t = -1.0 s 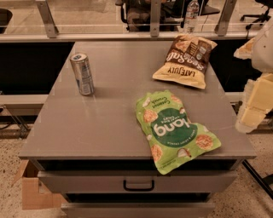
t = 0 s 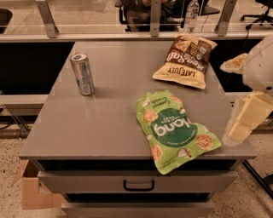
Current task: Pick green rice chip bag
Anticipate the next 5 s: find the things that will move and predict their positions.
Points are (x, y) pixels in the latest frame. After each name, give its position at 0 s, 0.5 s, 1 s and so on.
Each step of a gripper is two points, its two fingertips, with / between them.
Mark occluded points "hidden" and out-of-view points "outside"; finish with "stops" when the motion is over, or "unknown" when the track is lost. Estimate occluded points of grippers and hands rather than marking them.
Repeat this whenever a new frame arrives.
green rice chip bag: (173, 130) (173, 130) (173, 130) (173, 130) (173, 130) (172, 131) (170, 133) (169, 132) (169, 131) (166, 116) (161, 84)
robot gripper: (221, 67)/(228, 142) (209, 82)/(217, 157) (207, 92)/(213, 168) (206, 95)/(202, 171) (200, 99)/(189, 170) (191, 108)/(179, 166) (180, 122)/(171, 158) (180, 123)/(172, 153) (179, 124)/(173, 148) (178, 105)/(175, 118) (181, 67)/(178, 78)

